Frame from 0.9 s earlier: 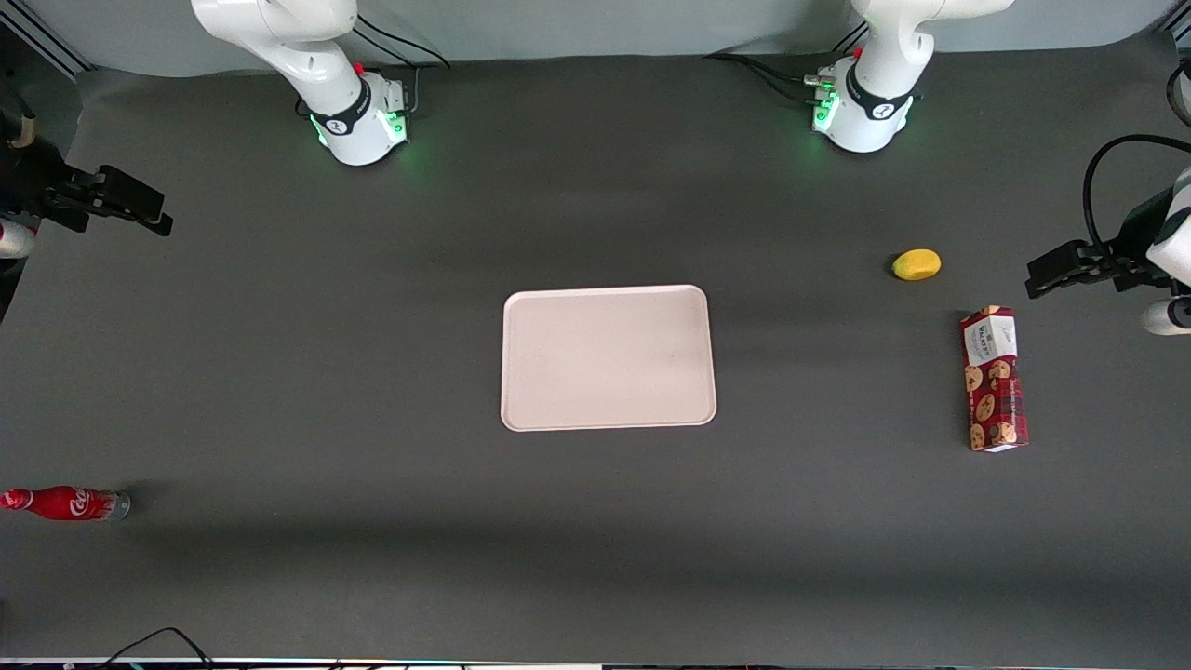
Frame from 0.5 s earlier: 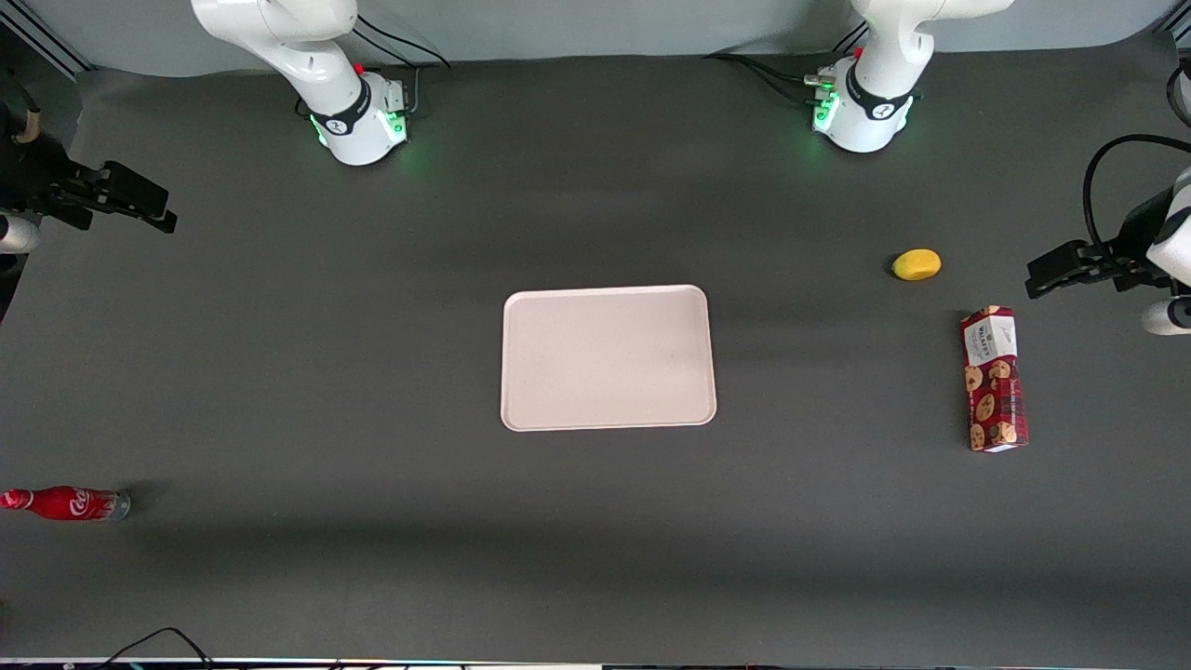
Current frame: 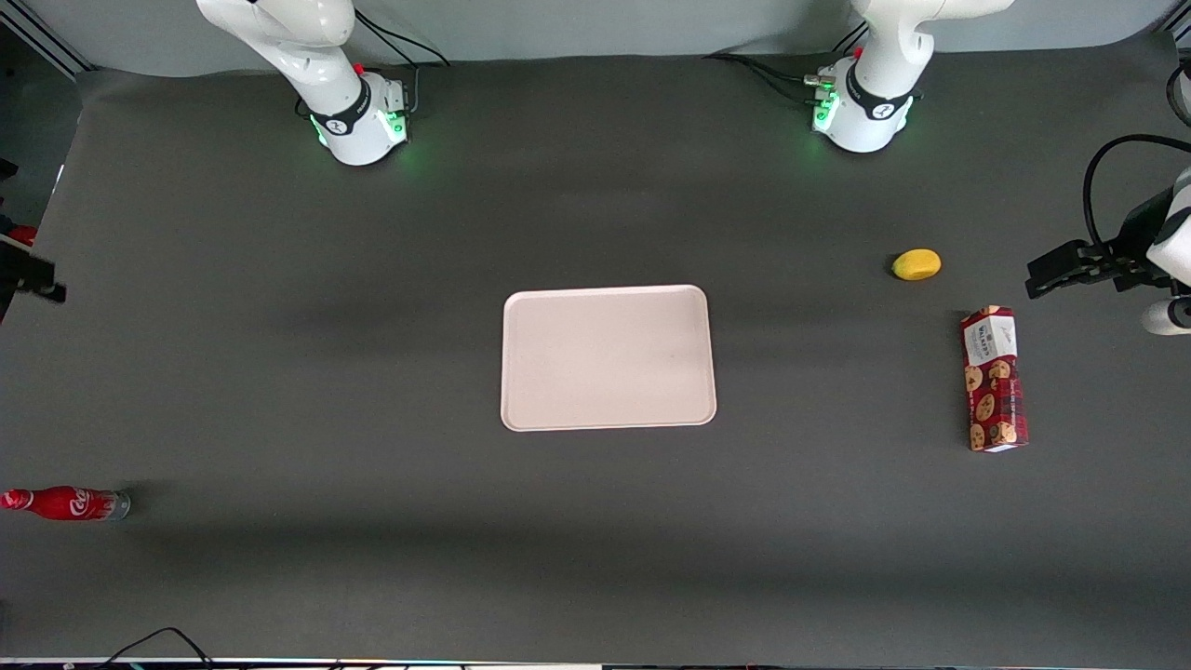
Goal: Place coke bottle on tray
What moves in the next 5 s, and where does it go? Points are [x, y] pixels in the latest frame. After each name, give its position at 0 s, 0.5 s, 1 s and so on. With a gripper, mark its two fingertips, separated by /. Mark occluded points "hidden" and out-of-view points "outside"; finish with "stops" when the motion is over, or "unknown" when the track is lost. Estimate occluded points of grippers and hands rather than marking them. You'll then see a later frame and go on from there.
red coke bottle: [71, 502] [71, 502] [71, 502] [71, 502] [71, 503] [64, 504] [58, 505] [65, 478] [91, 410] [117, 343] [214, 282]
left gripper: [61, 301]/[65, 290] [39, 410]/[35, 399] [40, 469]/[30, 462] [50, 474]/[37, 469] [48, 484]/[6, 519] [34, 486]/[3, 515] [21, 488]/[1, 511] [20, 458]/[6, 478] [37, 384]/[20, 409] [53, 310]/[34, 339] [163, 249]/[133, 272]

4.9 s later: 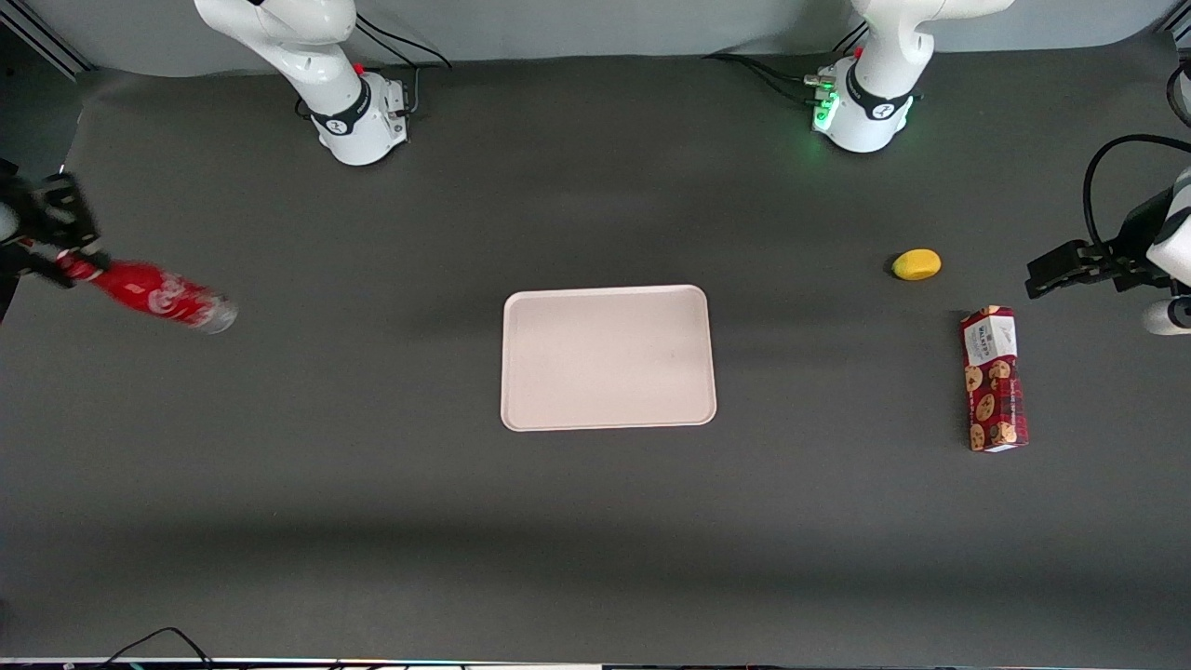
red coke bottle: [156, 292] [367, 255] [492, 309] [523, 334] [531, 341] stops
left gripper: [99, 259]/[67, 285] [335, 225]/[306, 237] [491, 293]/[468, 303] [529, 315]/[504, 320] [545, 322]/[507, 324] [556, 324]/[499, 324] [444, 282]/[388, 280] [291, 253]/[259, 246] [155, 257]/[159, 244] [152, 273]/[155, 260] [159, 266]/[163, 253]

